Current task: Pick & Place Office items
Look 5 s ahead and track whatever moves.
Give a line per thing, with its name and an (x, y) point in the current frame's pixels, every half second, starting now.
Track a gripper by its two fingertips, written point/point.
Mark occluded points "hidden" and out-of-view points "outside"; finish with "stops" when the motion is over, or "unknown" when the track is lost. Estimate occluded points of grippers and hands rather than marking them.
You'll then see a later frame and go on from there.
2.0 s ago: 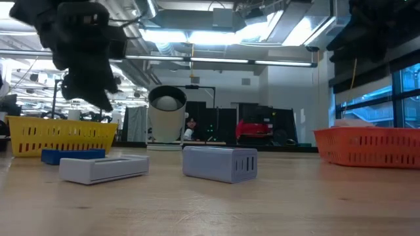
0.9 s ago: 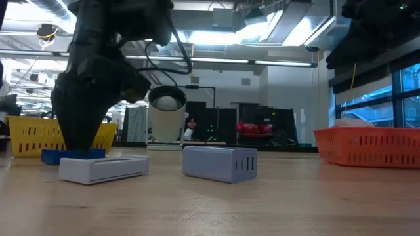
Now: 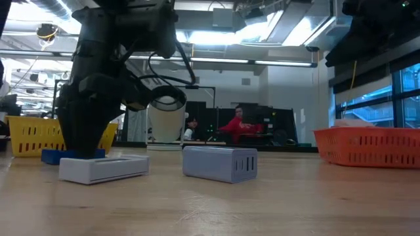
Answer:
blue rectangular box: (73, 157) (99, 142) (90, 131) (80, 119) (71, 108) (66, 116) hidden hidden hidden hidden hidden
robot's left gripper: (71, 164)/(80, 168) (100, 146)/(108, 145) (134, 78)/(141, 75) (97, 87)/(104, 82) (75, 111)/(82, 108) (69, 120)/(75, 117) (81, 128)/(86, 126) (79, 137)/(85, 133) (90, 126)/(98, 120) (148, 55)/(152, 28) outside

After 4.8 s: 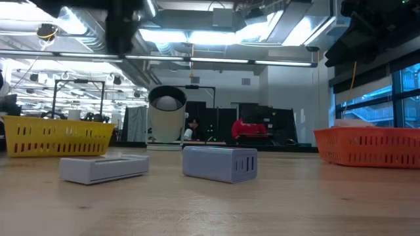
flat white rectangular case: (104, 169) (104, 169) (104, 169) (104, 169) (105, 169) (105, 169) (103, 169) (98, 168) (100, 155) (155, 87) (154, 20)
robot's left gripper: (159, 25)/outside outside (153, 46)/(170, 7) (110, 126)/(128, 116) (117, 131)/(140, 122) (108, 165)/(135, 159) (91, 182)/(114, 184) (91, 181)/(110, 184) (101, 160)/(115, 165) (159, 101)/(174, 98) (166, 7)/(175, 2)
robot's right gripper: (328, 50)/(328, 59) (331, 49)/(330, 59) (332, 49)/(330, 59) (333, 50)/(331, 60) (336, 49)/(332, 59) stops

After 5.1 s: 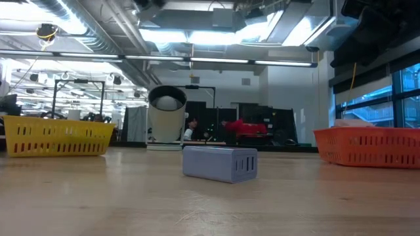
flat white rectangular case: (150, 8) (124, 18) (104, 62) (88, 94) (71, 112) hidden hidden hidden hidden hidden hidden
robot's left gripper: (155, 8)/(164, 4) (133, 27)/(136, 19) (112, 75)/(114, 69) (94, 97)/(96, 92) (79, 116)/(84, 112) (69, 124)/(75, 119) (82, 115)/(89, 111) (143, 27)/(143, 15) (143, 21)/(141, 9) (143, 30)/(142, 20) (144, 33)/(142, 23)
robot's right gripper: (339, 48)/(334, 59) (332, 41)/(328, 53) (325, 33)/(322, 46) (313, 47)/(316, 58) (300, 41)/(303, 52) (299, 42)/(302, 54) (299, 42)/(302, 54) (295, 9)/(295, 22) (272, 27)/(275, 43) (253, 36)/(257, 51) (238, 57)/(246, 76)

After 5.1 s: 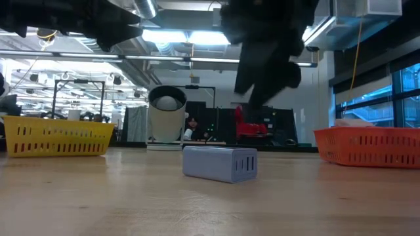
lavender USB charger: (220, 164) (220, 164) (220, 164) (220, 164) (220, 163) (221, 157) (222, 151) hidden hidden hidden hidden
robot's left gripper: (144, 32)/(141, 21) (143, 33)/(140, 21) (143, 31)/(138, 18) (143, 32)/(138, 20) (143, 34)/(138, 21) (142, 35)/(138, 22) (142, 36)/(138, 23) (142, 34)/(137, 21) (135, 17)/outside (135, 16)/outside (136, 9)/outside
robot's right gripper: (238, 82)/(250, 100) (207, 86)/(233, 117) (205, 126)/(233, 146) (200, 145)/(230, 163) (199, 148)/(228, 163) (204, 150)/(227, 161) (208, 134)/(228, 146) (203, 46)/(218, 67) outside/(227, 6) outside outside

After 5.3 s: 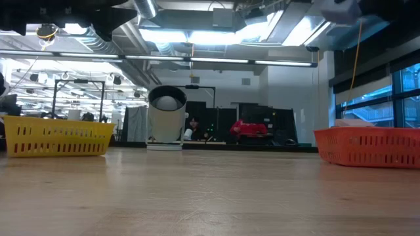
lavender USB charger: (336, 10) (359, 37) (376, 61) (387, 111) (387, 124) (392, 125) (396, 126) stops
robot's left gripper: (137, 13)/outside (139, 20)/(133, 8) (140, 26)/(135, 14) (140, 27)/(135, 16) (139, 28)/(135, 16) (139, 29)/(135, 18) (139, 27)/(133, 15) (139, 22)/(135, 9) (134, 7)/outside (134, 35)/(136, 24) (136, 51)/(133, 40)
robot's right gripper: outside/(342, 10) (356, 24)/(364, 38) (371, 49)/(381, 58) (388, 104)/(399, 109) (382, 115)/(393, 119) (383, 113)/(397, 118) (376, 105)/(390, 110) (347, 55)/(358, 64) outside outside (348, 9)/(335, 31)

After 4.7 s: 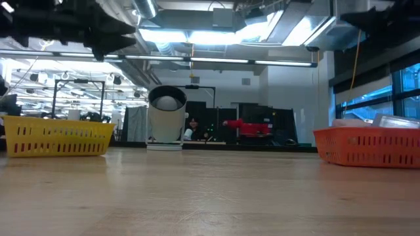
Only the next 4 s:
robot's left gripper: (137, 42)/(137, 31) (133, 46)/(126, 34) (131, 49)/(122, 39) (133, 54)/(126, 44) (132, 57)/(124, 48) (134, 62)/(134, 56) stops
robot's right gripper: outside/(344, 7) (350, 15)/(334, 35) (359, 26)/(337, 41) (342, 36)/(329, 45) (329, 46)/(325, 55) stops

